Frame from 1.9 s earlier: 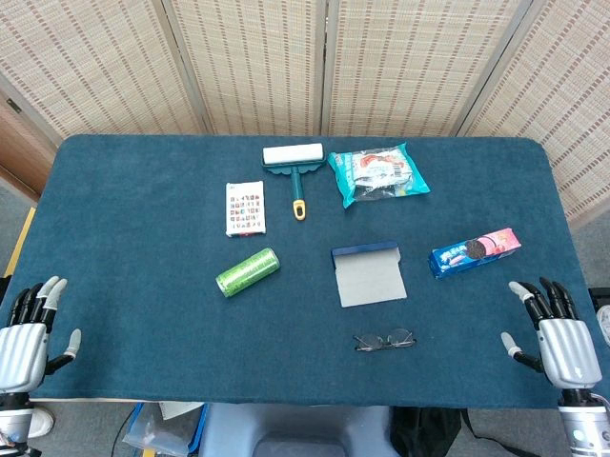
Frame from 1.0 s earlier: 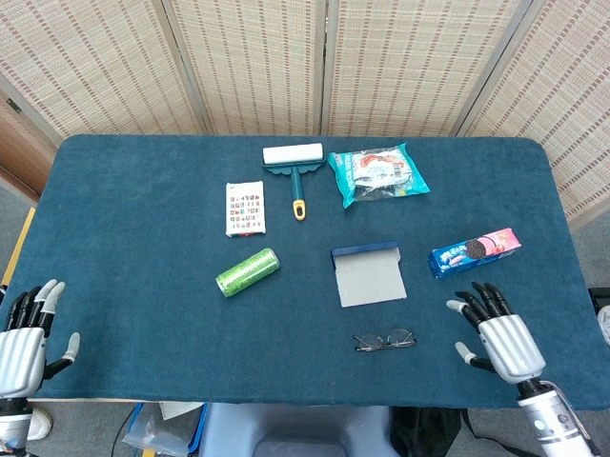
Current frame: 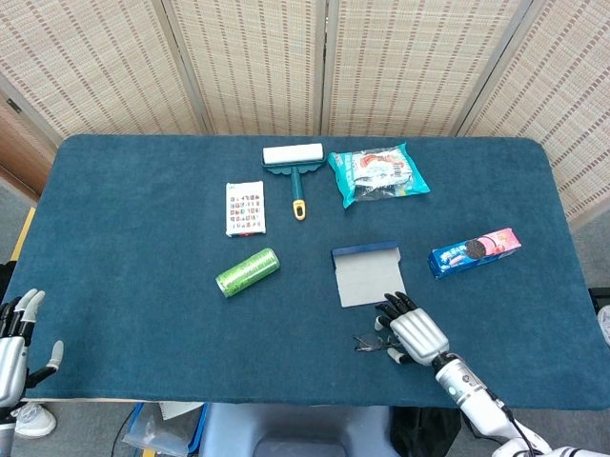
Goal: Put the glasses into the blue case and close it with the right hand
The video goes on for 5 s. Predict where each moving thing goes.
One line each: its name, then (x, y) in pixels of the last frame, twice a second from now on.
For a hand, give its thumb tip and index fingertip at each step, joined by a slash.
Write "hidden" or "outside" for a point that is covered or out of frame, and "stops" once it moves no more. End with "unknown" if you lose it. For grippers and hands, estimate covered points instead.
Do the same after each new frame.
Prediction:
thin-framed glasses: (385, 341) (383, 343) (383, 344) (388, 323) (388, 291) (379, 275) (377, 278) (379, 280) (375, 276) (370, 268) (367, 261)
left robot hand: (59, 343)/(43, 292) (57, 344)/(40, 293) (56, 344)/(40, 294) (57, 344)/(41, 293) (56, 345)/(40, 296) (56, 346)/(40, 297) (56, 347)/(40, 298) (57, 348)/(40, 299) (52, 350)/(34, 301) (47, 350)/(29, 302) (46, 351)/(27, 302)
right robot hand: (390, 350)/(377, 328) (384, 348)/(376, 333) (384, 345)/(380, 337) (390, 324)/(385, 316) (392, 292)/(387, 284) (383, 278)/(372, 255) (380, 280)/(366, 225) (382, 288)/(368, 231) (381, 281)/(364, 225) (375, 273)/(357, 217) (371, 272)/(352, 216)

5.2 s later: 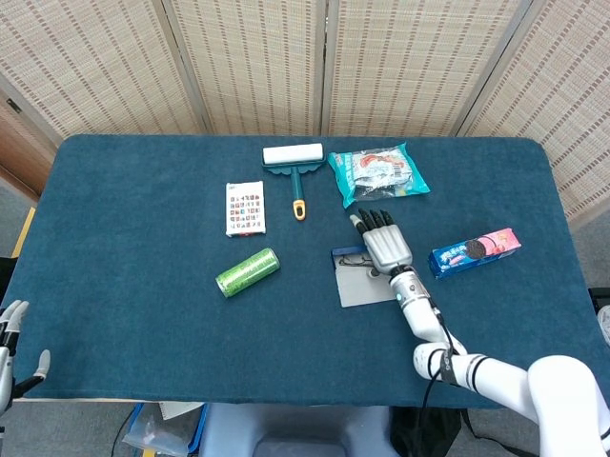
thin-framed glasses: (367, 260) (366, 259) (363, 256) (363, 256) (363, 256) (363, 256) (360, 253) (357, 249) (354, 245) (355, 245) (356, 249)
blue glasses case: (368, 274) (368, 274) (368, 272) (368, 272) (368, 272) (368, 272) (365, 269) (362, 262) (359, 253) stops
right robot hand: (371, 273)/(352, 217) (383, 265)/(366, 208) (374, 267)/(357, 210) (390, 291)/(368, 231) (393, 301)/(375, 247) (391, 301)/(373, 247) (388, 297)/(371, 243) (385, 287)/(368, 237) (379, 272)/(366, 234) (375, 276)/(369, 255) (373, 278)/(369, 262)

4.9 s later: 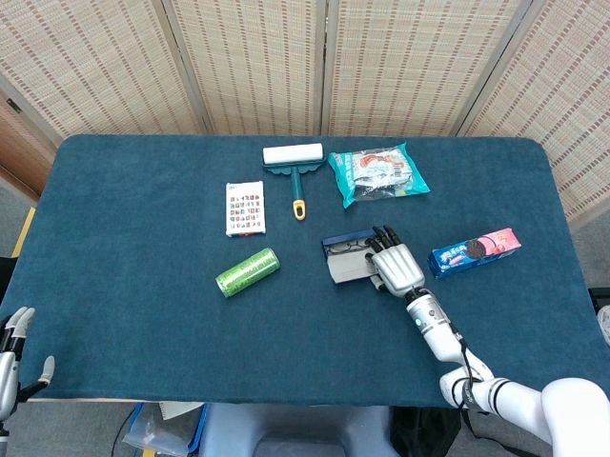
thin-framed glasses: (355, 246) (363, 263) (376, 286) (367, 272) (365, 262) hidden hidden hidden hidden hidden hidden
blue glasses case: (358, 254) (365, 269) (379, 290) (370, 275) (366, 263) stops
right robot hand: (372, 275)/(368, 259) (379, 289)/(376, 273) (398, 304)/(394, 288) (385, 284)/(382, 268) (379, 265)/(373, 247) (377, 254)/(362, 211) (377, 264)/(362, 215) (384, 279)/(367, 228) (376, 270)/(366, 244) (376, 277)/(358, 224) (422, 273)/(417, 218)

